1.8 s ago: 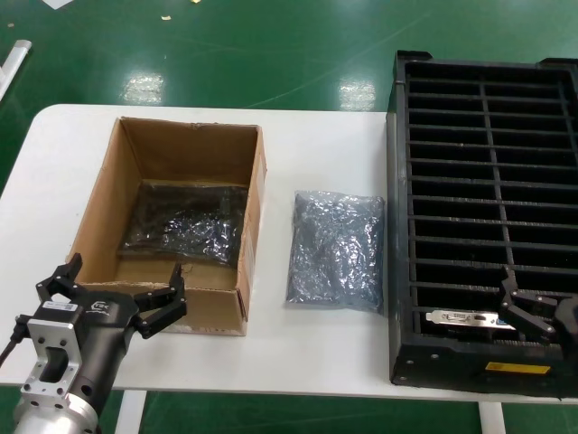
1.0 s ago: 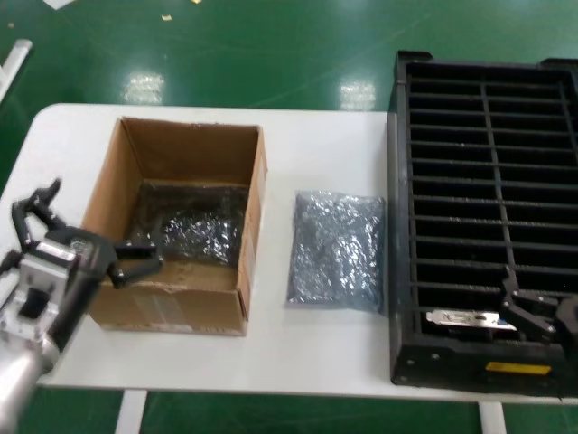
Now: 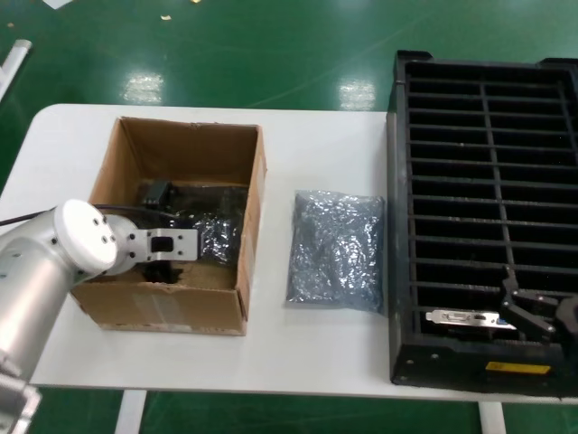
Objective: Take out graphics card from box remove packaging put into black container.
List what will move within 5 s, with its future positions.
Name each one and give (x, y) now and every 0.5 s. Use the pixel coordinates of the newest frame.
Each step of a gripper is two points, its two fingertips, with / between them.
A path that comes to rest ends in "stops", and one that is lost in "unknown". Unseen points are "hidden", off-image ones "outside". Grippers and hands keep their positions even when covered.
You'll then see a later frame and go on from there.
grey anti-static bag: (184, 224) (186, 222) (188, 219) (190, 214) (189, 200) (188, 166) (187, 133) (194, 146) (226, 201) stops
graphics card: (179, 226) (180, 223) (182, 220) (184, 215) (183, 201) (181, 166) (176, 133) (180, 146) (210, 200) stops
robot's left gripper: (179, 196)/(181, 269) (179, 186)/(180, 251) (180, 198)/(180, 240) (179, 210)/(179, 230) (182, 197)/(183, 203) (171, 143)/(171, 148) (157, 108)/(158, 113) (156, 127)/(158, 133) (188, 179)/(189, 184) stops
robot's right gripper: (501, 272)/outside (501, 272)/outside (501, 272)/outside (501, 272)/outside (501, 272)/outside (501, 272)/outside (501, 272)/outside (501, 272)/outside (501, 272)/outside (437, 244)/(535, 224) (378, 186)/(469, 159)

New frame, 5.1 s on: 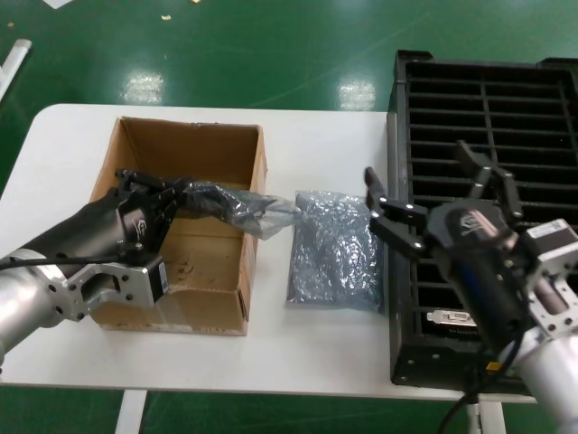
grey anti-static bag: (226, 203) (226, 203) (225, 203) (224, 203) (221, 203) (219, 204) (217, 205) (215, 203) stops
robot's right gripper: (365, 181)/(450, 155) (321, 213)/(377, 184) (286, 218)/(303, 203) (269, 234)/(273, 229) (260, 226)/(263, 221) (247, 228)/(249, 224) (240, 237)/(243, 230) (230, 228)/(238, 212) (231, 207)/(236, 199) (230, 218)/(232, 214) (231, 221)/(235, 214)

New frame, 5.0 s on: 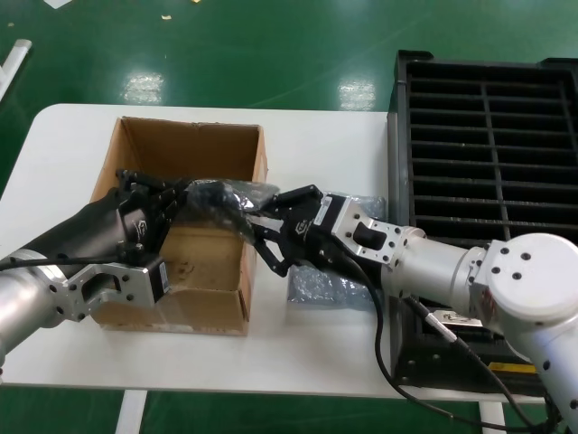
grey anti-static bag: (211, 203) (204, 203) (187, 194) (204, 202) (210, 205) (211, 205) (210, 205) (209, 201) (191, 200) (185, 198) (199, 201)
graphics card: (204, 203) (198, 203) (185, 194) (199, 203) (203, 207) (204, 207) (203, 207) (202, 203) (188, 200) (184, 197) (191, 197)
robot's right gripper: (231, 221)/(235, 214) (206, 233)/(217, 212) (194, 232)/(201, 219) (209, 223)/(212, 219) (223, 235)/(225, 231) (225, 231)/(227, 227) (223, 235)/(226, 229) (217, 232)/(228, 214) (197, 234)/(211, 214) (202, 223)/(207, 217) (215, 224)/(218, 220)

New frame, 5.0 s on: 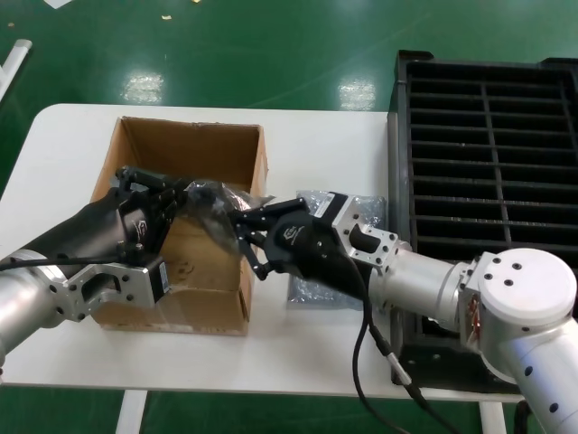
grey anti-static bag: (199, 201) (208, 203) (205, 203) (205, 208) (207, 210) (210, 208) (210, 199) stops
graphics card: (191, 197) (199, 200) (197, 201) (196, 205) (202, 210) (215, 212) (266, 205) (334, 187) (362, 176) (373, 181) (403, 211)
robot's right gripper: (215, 224)/(218, 220) (224, 213)/(231, 203) (202, 220)/(216, 202) (210, 213)/(218, 204) (221, 220)/(227, 212) (234, 221)/(241, 212) (288, 203)/(295, 194) (384, 190)/(391, 181) (396, 180)/(404, 172) (409, 174)/(414, 163) (421, 204)/(422, 192)

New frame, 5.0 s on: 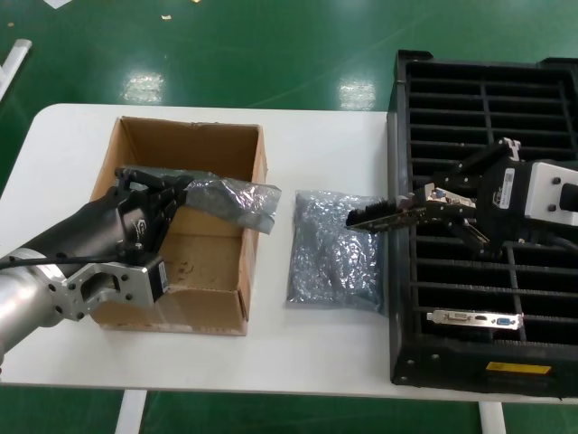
graphics card: (403, 211) (409, 211) (461, 241) (473, 248) (485, 255) (491, 260) (494, 263) (495, 262) (495, 259) stops
robot's right gripper: (421, 204)/(422, 192) (428, 202)/(430, 190) (478, 223)/(479, 212) (492, 241)/(492, 229) (499, 242)/(498, 230) (503, 250)/(502, 239) (503, 250)/(502, 239) (505, 256)/(504, 244) (512, 245)/(511, 233) (511, 240)/(510, 228) (508, 234)/(508, 222)

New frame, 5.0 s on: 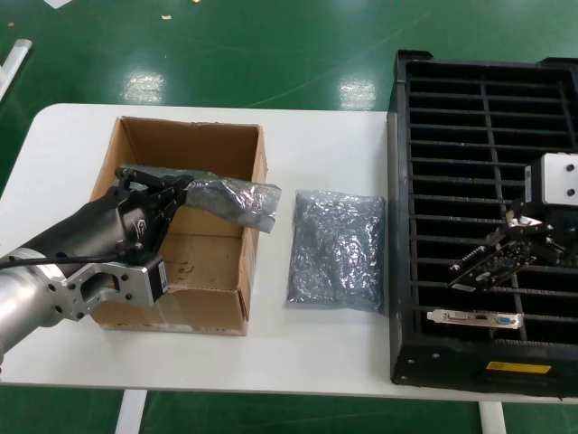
graphics card: (496, 255) (491, 263) (488, 276) (486, 283) (479, 282) (467, 284) (460, 291) (458, 297) stops
robot's right gripper: (508, 234)/(508, 222) (499, 246)/(499, 234) (492, 278)/(491, 266) (492, 285)/(491, 273) (484, 271)/(484, 260) (461, 270)/(459, 259) (450, 283)/(448, 272) (441, 300)/(439, 290) (441, 302)/(438, 285) (446, 275)/(447, 232) (449, 213)/(490, 150)

